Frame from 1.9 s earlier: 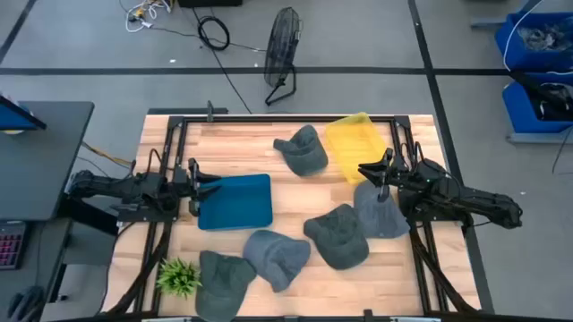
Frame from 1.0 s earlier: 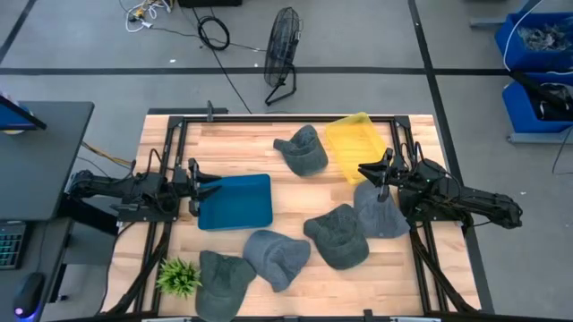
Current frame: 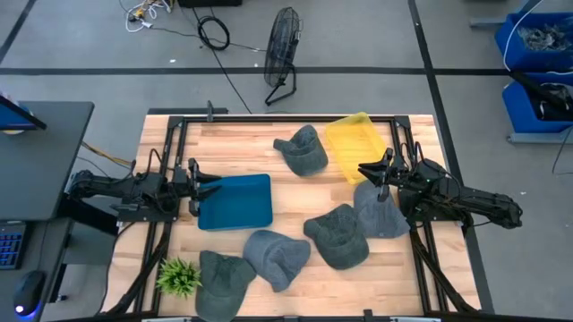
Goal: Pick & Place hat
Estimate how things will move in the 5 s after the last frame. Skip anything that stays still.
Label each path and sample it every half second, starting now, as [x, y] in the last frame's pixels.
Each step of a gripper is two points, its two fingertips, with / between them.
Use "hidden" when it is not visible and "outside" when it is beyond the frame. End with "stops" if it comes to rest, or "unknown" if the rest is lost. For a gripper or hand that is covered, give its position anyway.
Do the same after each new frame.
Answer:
robot's left gripper: [222, 179]/[222, 186] [222, 179]/[222, 186] [221, 177]/[222, 185] [220, 175]/[220, 181] [211, 160]/[212, 166] [222, 153]/[225, 166] [230, 157]/[233, 169] [232, 156]/[236, 168] [232, 137]/[239, 146] [236, 142]/[241, 152] [237, 152]/[242, 162]
robot's right gripper: [358, 169]/[359, 165] [358, 169]/[359, 165] [358, 169]/[359, 165] [358, 169]/[359, 165] [358, 169]/[359, 165] [358, 169]/[359, 165] [358, 168]/[359, 164] [369, 154]/[371, 150] [338, 146]/[341, 138] [301, 154]/[302, 145] [300, 152]/[302, 145]

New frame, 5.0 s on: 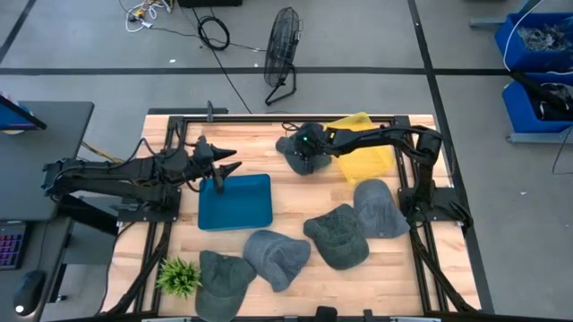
dark green cap: [304, 150] [312, 148] [351, 126] [355, 133] [359, 140] stops
dark green cap: [338, 236] [338, 236] [338, 236] [338, 236] [338, 236] [338, 236] [338, 236] [338, 236] [338, 236] [335, 233] [346, 203]
robot's right gripper: [300, 152]/[302, 145] [306, 145]/[306, 144] [346, 120]/[346, 120] [360, 136]/[360, 136] [358, 145]/[358, 145] [351, 143]/[352, 139] [344, 150]/[346, 141] [337, 234]/[333, 227] [338, 249]/[335, 238] [334, 240]/[334, 233] [344, 210]/[344, 209]

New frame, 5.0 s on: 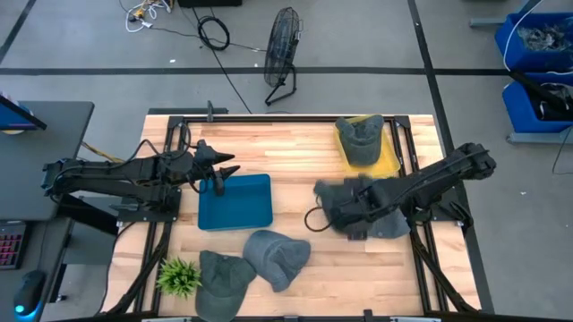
dark green cap: [346, 203] [353, 184] [360, 164] [367, 145] stops
dark green cap: [222, 285] [222, 285] [222, 285] [222, 285] [222, 285] [222, 285] [222, 285] [222, 285] [225, 286] [240, 281] [265, 228]
robot's left gripper: [235, 156]/[240, 166] [235, 156]/[240, 166] [235, 156]/[240, 166] [235, 156]/[240, 166] [236, 155]/[241, 164] [248, 184]/[246, 196] [246, 244]/[243, 256] [227, 277]/[229, 287] [230, 288]/[230, 300] [242, 294]/[242, 294] [269, 231]/[269, 232]
robot's right gripper: [344, 210]/[344, 209] [371, 148]/[371, 147] [361, 148]/[361, 148] [361, 153]/[361, 149] [354, 153]/[356, 145] [330, 173]/[332, 166] [320, 171]/[321, 164] [319, 170]/[320, 163] [319, 170]/[320, 164] [318, 172]/[319, 165] [312, 190]/[311, 182]

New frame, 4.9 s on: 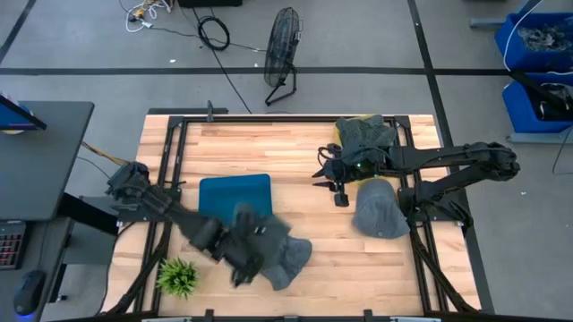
dark green cap: [259, 240] [289, 182] [289, 172] [289, 163] [311, 156] [349, 151] [366, 143] stops
robot's left gripper: [261, 246]/[261, 247] [292, 189]/[292, 190] [293, 179]/[293, 180] [293, 179]/[293, 179] [291, 172]/[291, 178] [278, 154]/[279, 161] [276, 152]/[277, 159] [273, 152]/[274, 160] [272, 153]/[274, 160] [268, 154]/[270, 161] [267, 154]/[268, 161]
robot's right gripper: [313, 185]/[312, 178] [309, 197]/[307, 189] [294, 184]/[293, 172] [295, 175]/[295, 169] [312, 166]/[312, 165] [355, 156]/[355, 155] [382, 155]/[381, 155] [378, 161]/[378, 159] [381, 158]/[379, 153] [382, 151]/[380, 146] [373, 130]/[373, 128]

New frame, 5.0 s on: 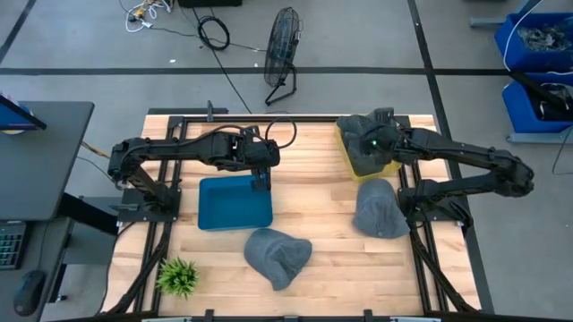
blue-grey cap: [278, 257] [278, 257] [278, 257] [278, 257] [278, 257] [278, 257] [278, 257] [278, 257] [279, 257] [272, 246] [253, 218]
robot's left gripper: [267, 154]/[268, 161] [267, 157]/[268, 164] [265, 158]/[267, 165] [261, 153]/[263, 160] [244, 165]/[246, 172] [272, 217]/[273, 223] [284, 224]/[285, 231] [288, 238]/[287, 250] [287, 237]/[288, 247] [296, 240]/[296, 240] [271, 203]/[271, 203]
robot's right gripper: [373, 130]/[373, 128] [361, 118]/[361, 118] [358, 142]/[358, 142] [368, 125]/[368, 124] [347, 154]/[347, 154] [329, 168]/[329, 167] stops

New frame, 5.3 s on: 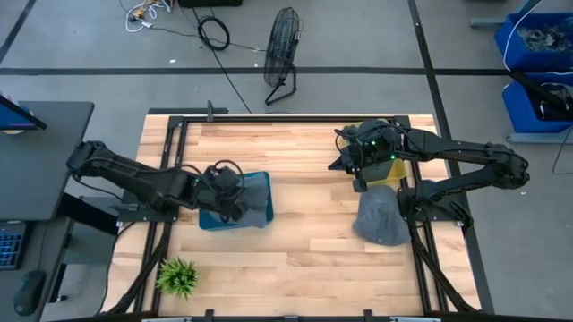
blue-grey cap: [242, 201] [237, 198] [224, 203] stops
blue-grey cap: [381, 217] [381, 217] [381, 217] [381, 217] [381, 217] [381, 219] [381, 220] [370, 221] [334, 208] [288, 191] [264, 200]
robot's left gripper: [244, 189]/[244, 189] [240, 187]/[240, 187] [226, 195]/[227, 195] [225, 192]/[230, 196] [240, 190]/[244, 197] stops
robot's right gripper: [329, 169]/[329, 168] [329, 169]/[329, 168] [328, 168]/[328, 167] [323, 178]/[322, 174] [356, 201]/[356, 195] [372, 207]/[373, 200] [376, 211]/[377, 202] [371, 213]/[371, 213] [335, 206]/[335, 206] [281, 181]/[281, 181] [253, 196]/[253, 196]

